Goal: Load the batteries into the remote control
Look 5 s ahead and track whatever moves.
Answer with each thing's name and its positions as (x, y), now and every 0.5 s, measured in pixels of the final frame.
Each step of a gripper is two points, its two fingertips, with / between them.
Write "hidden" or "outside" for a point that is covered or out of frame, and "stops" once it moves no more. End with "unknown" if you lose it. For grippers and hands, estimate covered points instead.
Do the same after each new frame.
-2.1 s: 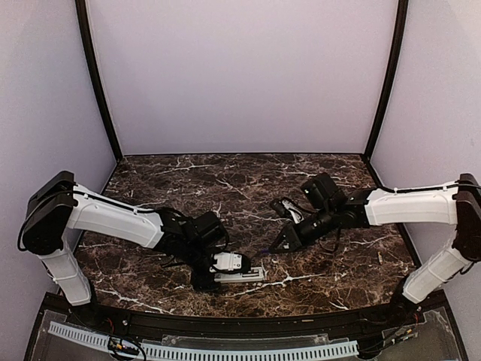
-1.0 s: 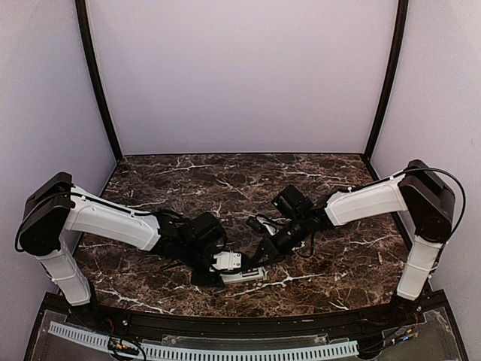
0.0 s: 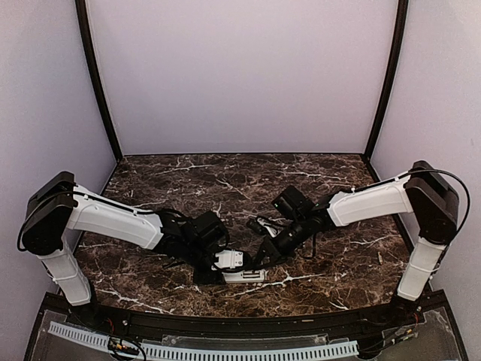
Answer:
robot's left gripper: (225, 272)/(224, 284) (225, 272)/(224, 284) (225, 272)/(224, 284) (225, 272)/(224, 284) (225, 272)/(224, 284) (225, 273)/(224, 284) (227, 269)/(226, 289) (241, 261)/(241, 280) (250, 265)/(250, 281) (250, 267)/(250, 281) (256, 263)/(256, 275)
robot's right gripper: (254, 268)/(255, 268) (255, 273)/(256, 273) (255, 272)/(256, 272) (252, 273)/(254, 272) (251, 272)/(255, 272) (251, 266)/(257, 265) (256, 260)/(263, 259) (264, 265)/(271, 264) (266, 267)/(271, 267) (264, 269)/(268, 269) (270, 269)/(275, 269)

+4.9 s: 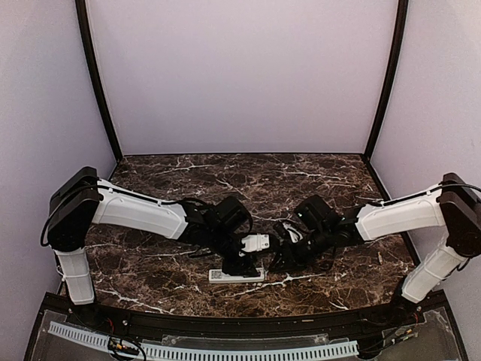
robot's left gripper: (256, 263)/(256, 275) (255, 265)/(256, 276) (254, 268)/(254, 275) (252, 268)/(253, 275) (251, 266)/(251, 277) (243, 254)/(244, 268) (202, 257)/(211, 265) (194, 267)/(202, 272) (200, 273)/(207, 278) stops
robot's right gripper: (270, 269)/(275, 270) (267, 268)/(272, 268) (267, 270)/(271, 271) (264, 271)/(268, 272) (264, 271)/(268, 272) (264, 272)/(268, 273) (265, 270)/(269, 271) (261, 270)/(265, 271) (260, 271)/(263, 271) (261, 274)/(263, 274) (260, 275)/(261, 275)

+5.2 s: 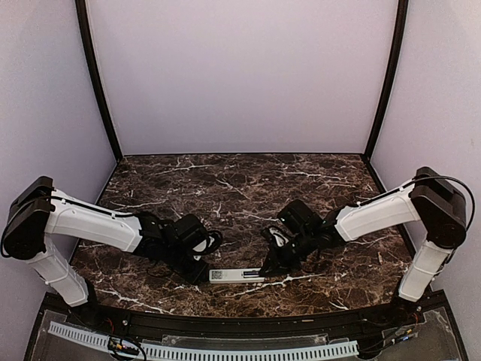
robot's right gripper: (260, 275)/(260, 275) (260, 275)/(260, 275) (259, 273)/(260, 273) (256, 266)/(259, 266) (257, 264)/(260, 264) (263, 268)/(270, 268) (264, 275)/(269, 274) (265, 276)/(269, 275) (263, 274)/(266, 274) (262, 274)/(266, 274) (267, 269)/(271, 269)

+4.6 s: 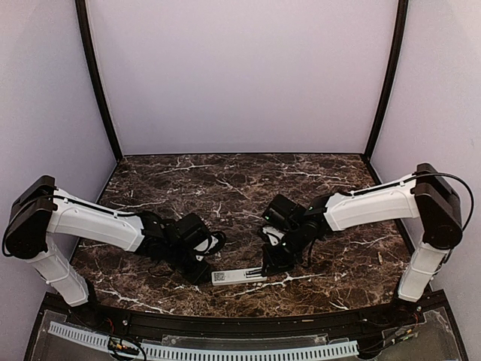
robot's left gripper: (204, 275)/(210, 280) (204, 275)/(210, 280) (204, 275)/(210, 280) (204, 275)/(210, 280) (204, 275)/(210, 280) (204, 275)/(210, 280) (204, 275)/(210, 280) (204, 275)/(210, 280) (204, 275)/(210, 280) (201, 272)/(210, 279) (194, 249)/(210, 259)
robot's right gripper: (263, 275)/(267, 274) (266, 268)/(271, 267) (262, 268)/(264, 267) (261, 268)/(263, 268) (261, 270)/(262, 270) (261, 271)/(261, 271) (261, 271)/(262, 271) (260, 269)/(262, 269) (262, 267)/(265, 266) (254, 264)/(258, 263) (250, 260)/(252, 247)

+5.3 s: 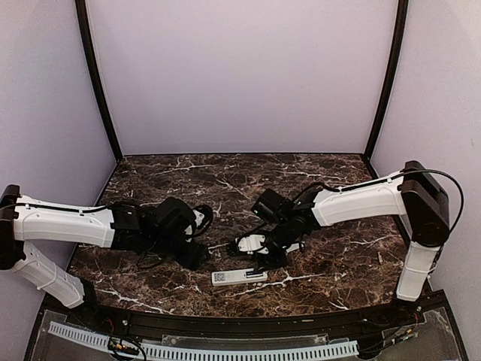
copper-coloured battery: (380, 258) (380, 258) (380, 258) (380, 258) (380, 258) (380, 258) (380, 258) (380, 258) (379, 258) (373, 258) (368, 259)
robot's left gripper: (192, 247)/(209, 258) (191, 248)/(207, 258) (188, 244)/(204, 255) (184, 242)/(200, 253) (184, 241)/(199, 253) (183, 241)/(199, 253) (185, 239)/(201, 250) (185, 231)/(202, 243) stops
robot's right gripper: (256, 272)/(253, 261) (257, 274)/(254, 265) (256, 275)/(254, 267) (255, 273)/(254, 269) (256, 275)/(253, 265) (250, 222)/(253, 211) (351, 226)/(373, 232) (371, 229)/(391, 247) (369, 236)/(384, 254) (363, 233)/(375, 252) (356, 199)/(373, 211)

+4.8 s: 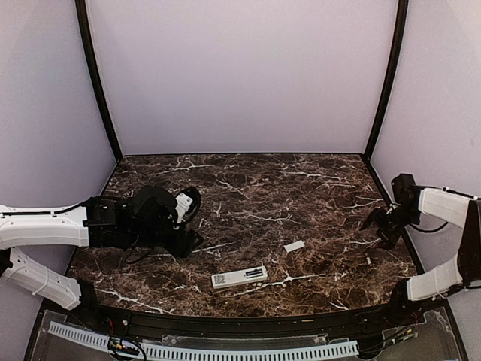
copper-coloured battery: (368, 259) (368, 259) (368, 259) hidden (369, 259) (368, 254) (345, 220) (321, 184) (299, 158) (280, 151) (260, 142)
robot's left gripper: (186, 229)/(202, 240) (185, 227)/(202, 239) (184, 225)/(201, 237) (183, 225)/(200, 237) (182, 224)/(199, 237) (183, 224)/(200, 237) (182, 221)/(200, 234) (179, 199)/(199, 214) (209, 132)/(230, 139) (217, 138)/(233, 144) (237, 160)/(249, 174)
robot's right gripper: (361, 229)/(376, 245) (344, 196)/(363, 193) (360, 253)/(375, 238) (361, 264)/(373, 250) (367, 262)/(370, 258) (365, 254)/(365, 253) (358, 231)/(359, 230) (330, 189)/(330, 188) (295, 164)/(295, 163) (277, 153)/(278, 153) (262, 140)/(262, 139)

